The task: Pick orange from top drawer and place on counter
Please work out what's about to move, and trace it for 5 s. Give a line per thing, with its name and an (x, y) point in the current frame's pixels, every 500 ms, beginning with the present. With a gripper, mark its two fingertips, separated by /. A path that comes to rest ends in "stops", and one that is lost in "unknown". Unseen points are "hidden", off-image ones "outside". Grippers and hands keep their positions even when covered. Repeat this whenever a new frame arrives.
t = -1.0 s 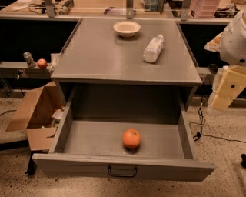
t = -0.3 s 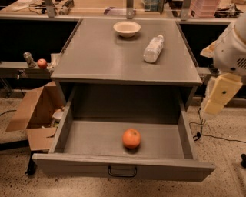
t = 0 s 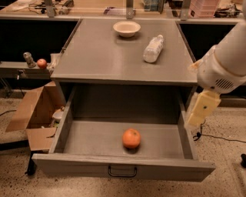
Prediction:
orange: (131, 139) (131, 139) (131, 139) (131, 139) (131, 139) (131, 139) (131, 139) (131, 139) (131, 139) (135, 133) (139, 128)
robot gripper: (189, 68)/(188, 127) (178, 79)/(177, 135) (166, 85)/(166, 141) (152, 93)/(155, 146) (143, 98)/(146, 147) (138, 100)/(141, 146) (135, 104)/(137, 147) (133, 108)/(135, 149) (131, 112)/(132, 152) (133, 113)/(134, 146) (136, 114)/(136, 140)

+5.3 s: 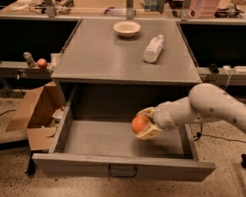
orange: (141, 124) (143, 110) (145, 95) (142, 77) (133, 61) (125, 52) (115, 47) (110, 46) (108, 46) (106, 46) (104, 47)
robot gripper: (137, 114)/(137, 137) (139, 99)/(139, 122) (141, 84)/(140, 108) (138, 65)/(137, 89) (129, 49)/(127, 74) (121, 41)/(119, 65) (113, 37)/(109, 58) (109, 37)/(103, 56) (108, 37)/(101, 55) (110, 35)/(101, 56) (115, 29)/(100, 62)

